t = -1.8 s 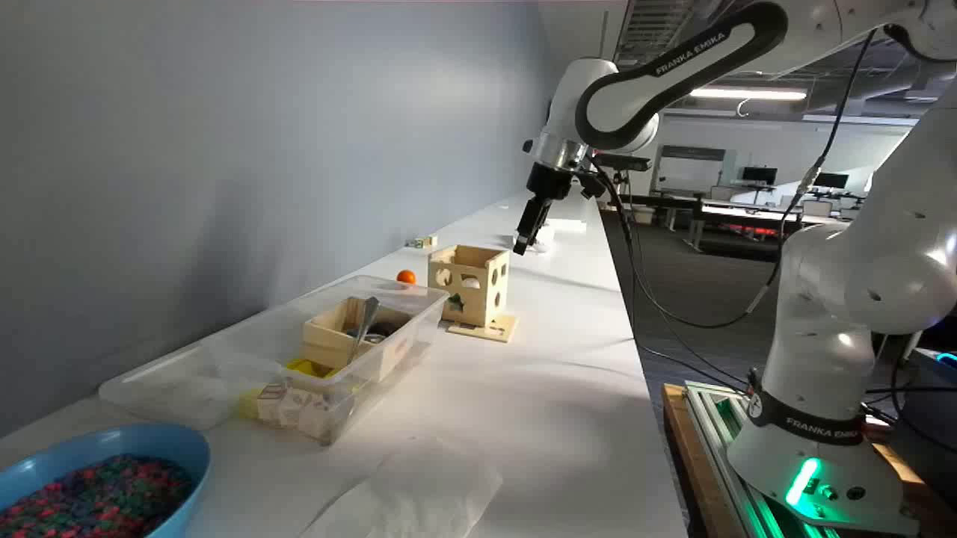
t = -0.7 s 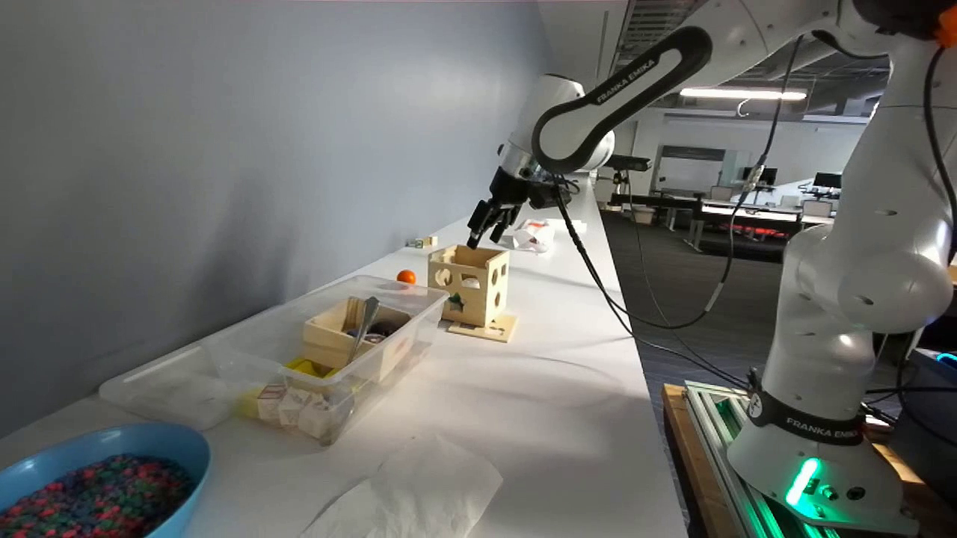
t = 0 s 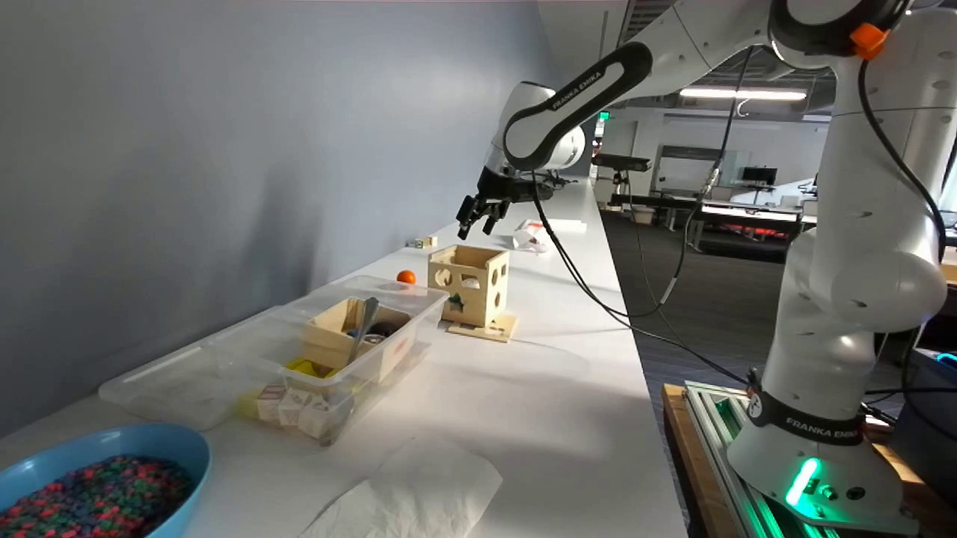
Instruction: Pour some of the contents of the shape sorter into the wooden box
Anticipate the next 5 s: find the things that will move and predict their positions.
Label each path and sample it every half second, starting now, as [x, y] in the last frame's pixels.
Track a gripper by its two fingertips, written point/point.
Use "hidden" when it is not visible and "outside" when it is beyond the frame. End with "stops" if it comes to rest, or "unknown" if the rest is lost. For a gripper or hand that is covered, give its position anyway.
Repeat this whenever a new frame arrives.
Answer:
wooden shape sorter cube: [468, 285] [468, 285] [468, 285] [469, 284] [455, 255] [437, 219] [425, 188] [417, 177] [403, 129] [371, 83] [337, 72]
red ball: hidden hidden hidden hidden hidden [444, 235] [430, 210] [422, 201] [407, 162] [376, 119] [342, 113]
gripper: [486, 232]/[463, 237] [488, 239]/[471, 245] [488, 256]/[474, 263] [486, 255]/[479, 257] [489, 253]/[486, 253] [470, 211]/[467, 210] [458, 178]/[454, 175] [457, 178]/[454, 176] [448, 135]/[444, 132] [422, 96]/[420, 91] [393, 92]/[390, 87]

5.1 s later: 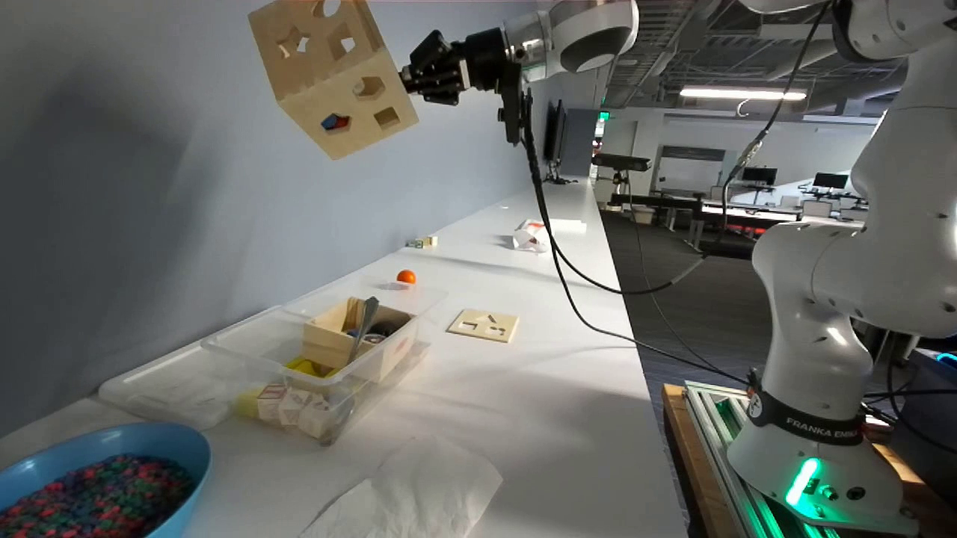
wooden shape sorter cube: [333, 72] [333, 66] [338, 48] [341, 26] [327, 58] [331, 139] [345, 145] [335, 130] [320, 102] [315, 68] [298, 73]
green block: hidden hidden hidden hidden [287, 115] [306, 172] [322, 184] [311, 167] [294, 136] [286, 103] hidden
red ball: [338, 114] [337, 109] [339, 90] hidden [332, 103] [338, 147] [352, 156] [347, 142] [334, 112] [331, 79] [315, 88]
small white cup: hidden hidden hidden hidden [344, 124] [358, 174] [367, 185] [355, 168] [340, 138] [336, 106] [321, 112]
gripper: [392, 90]/[390, 84] [392, 83]/[389, 79] [395, 79]/[392, 75] [399, 11]/[396, 6] [385, 3]/[382, 2] [380, 118]/[379, 122] [399, 101]/[397, 105] [376, 116]/[374, 121] [376, 57]/[373, 62] [376, 34]/[373, 39] [363, 19]/[360, 26]

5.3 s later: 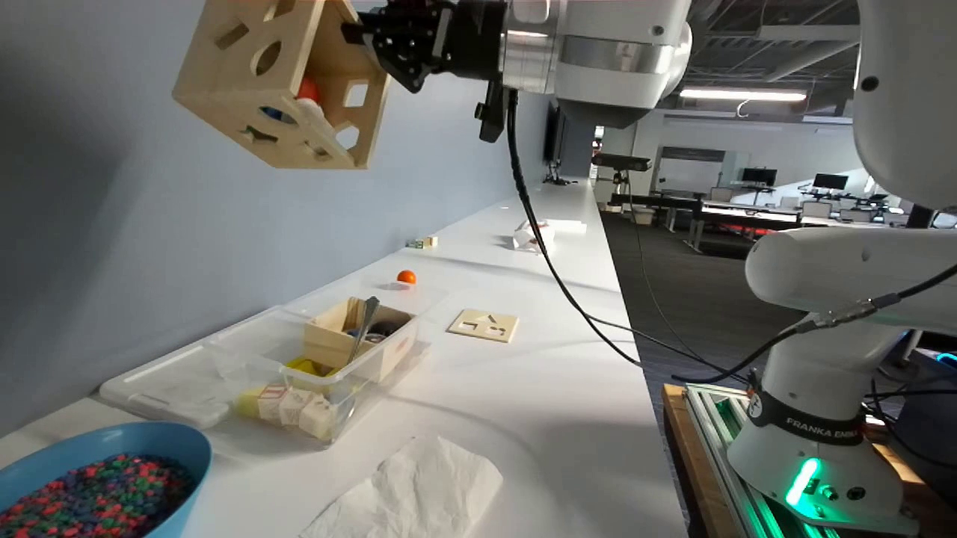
wooden shape sorter cube: [283, 79] [277, 97] [270, 105] [263, 95] [267, 122] [284, 181] [297, 232] [295, 222] [293, 218] [288, 249] [301, 260]
green block: hidden hidden [252, 139] [246, 134] [251, 158] [266, 209] [279, 251] [275, 239] [272, 232] [275, 258] [286, 270]
red ball: [299, 97] [287, 120] [276, 132] [270, 124] [274, 149] [294, 193] [311, 230] [309, 221] [308, 217] [307, 244] [314, 257]
small white cup: [308, 118] [314, 146] [317, 163] [313, 157] [316, 178] [325, 217] [331, 250] [328, 245] [325, 244] [325, 270] [331, 280]
gripper: [348, 24]/[346, 33] [330, 67]/[330, 78] [327, 48]/[326, 60] [319, 45]/[320, 58] [317, 66]/[318, 78] [311, 151]/[312, 161] [321, 178]/[322, 187] [328, 147]/[327, 157] [316, 157]/[315, 167] [299, 192]/[301, 202] [305, 220]/[307, 229]

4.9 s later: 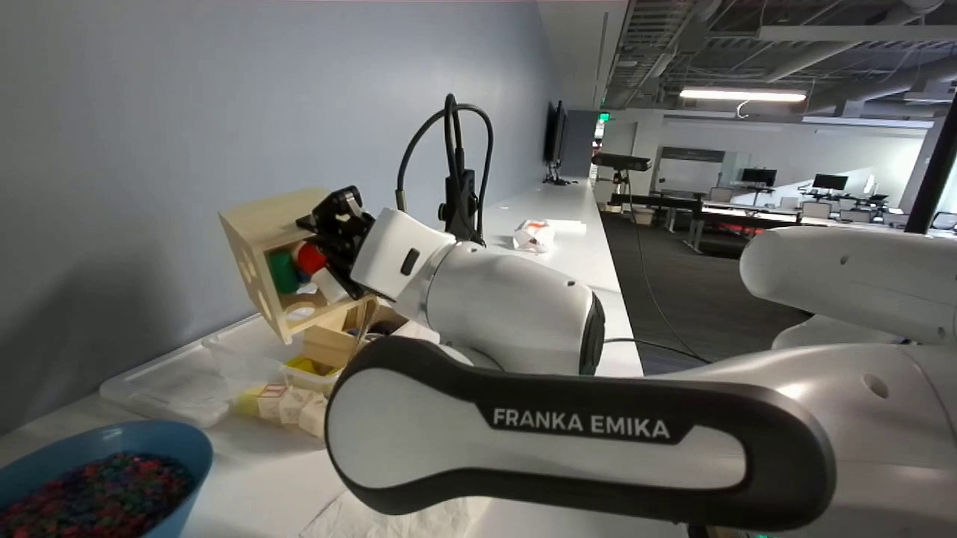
wooden shape sorter cube: [296, 263] [331, 243] [353, 229] [366, 222] [392, 194] [401, 185] hidden [406, 222] [416, 227] [460, 235] [467, 250]
green block: [283, 271] [311, 268] [336, 316] [346, 332] hidden hidden [347, 333] stops
red ball: [311, 259] [337, 247] [357, 235] [366, 227] [388, 200] [398, 190] hidden [406, 235] [420, 241] [466, 246] [472, 264]
small white cup: [329, 282] [345, 268] [361, 252] [371, 245] [393, 219] [401, 209] hidden [416, 244] [427, 247] [469, 251] [476, 267]
gripper: [303, 221]/[305, 230] [329, 215]/[331, 223] [355, 206]/[356, 214] [365, 200]/[366, 207] [393, 170]/[393, 177] [399, 157]/[398, 165] [398, 165]/[398, 172] [407, 187]/[407, 193] [409, 193]/[409, 199] [464, 198]/[464, 203] [470, 211]/[470, 216]

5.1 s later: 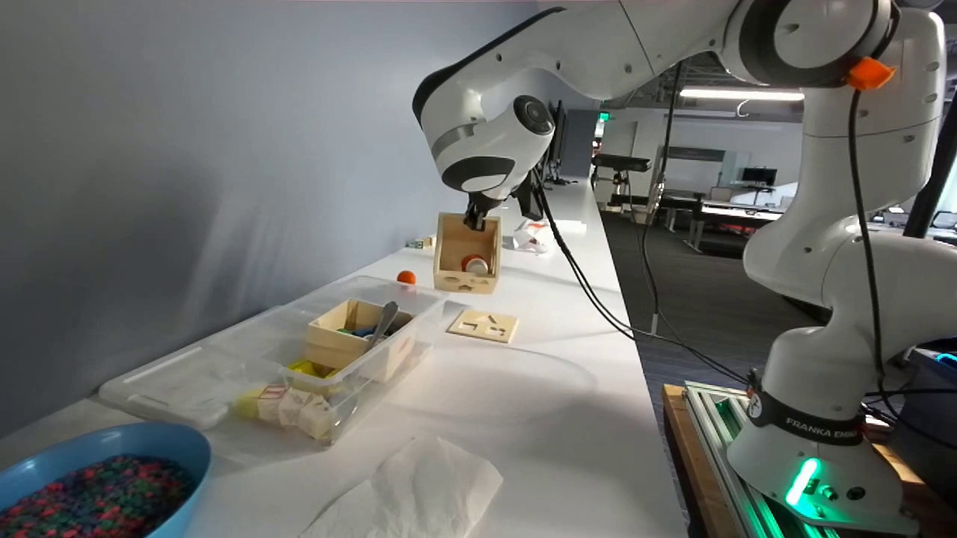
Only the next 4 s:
wooden shape sorter cube: [468, 253] [470, 269] [471, 269] [486, 267] [504, 277] [522, 287] [531, 297] [528, 307] [524, 317]
small white cup: [477, 269] [483, 287] [484, 286] [496, 280] [513, 290] [530, 299] [538, 308] [534, 317] [530, 326]
gripper: [469, 216]/[469, 220] [473, 230]/[472, 235] [475, 230]/[474, 234] [498, 228]/[496, 231] [522, 215]/[519, 218] [536, 236]/[535, 240] [545, 253]/[543, 256] [541, 257]/[539, 260] [540, 267]/[538, 270]

